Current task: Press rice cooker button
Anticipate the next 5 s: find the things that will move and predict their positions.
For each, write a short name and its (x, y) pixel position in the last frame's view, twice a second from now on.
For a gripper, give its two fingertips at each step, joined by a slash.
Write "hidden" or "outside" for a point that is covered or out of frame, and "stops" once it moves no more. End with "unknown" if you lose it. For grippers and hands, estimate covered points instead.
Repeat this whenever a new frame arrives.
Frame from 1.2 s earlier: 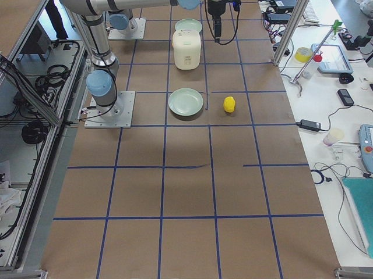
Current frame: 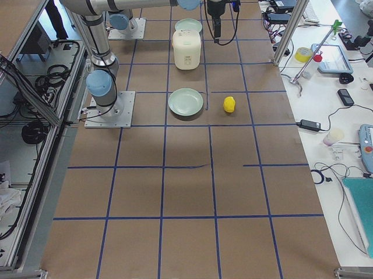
black robot gripper: (217, 43)/(217, 42) (216, 43)/(216, 42) (214, 42)/(214, 41) (206, 39)/(206, 38) (200, 38)/(200, 37) (193, 37)/(193, 36) (188, 37)/(188, 36) (189, 40)/(189, 39) (190, 43)/(190, 42) stops

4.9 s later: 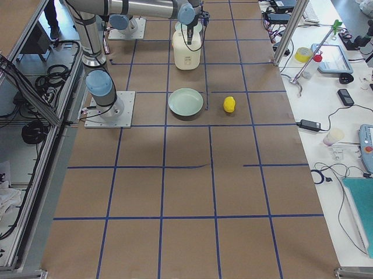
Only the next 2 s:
white rice cooker lid: (186, 39) (186, 30) (186, 22) (186, 17) (186, 17)
black robot gripper: (189, 45)/(189, 44) (196, 41)/(196, 39) (202, 36)/(202, 35) (207, 36)/(207, 35) (212, 39)/(212, 37)

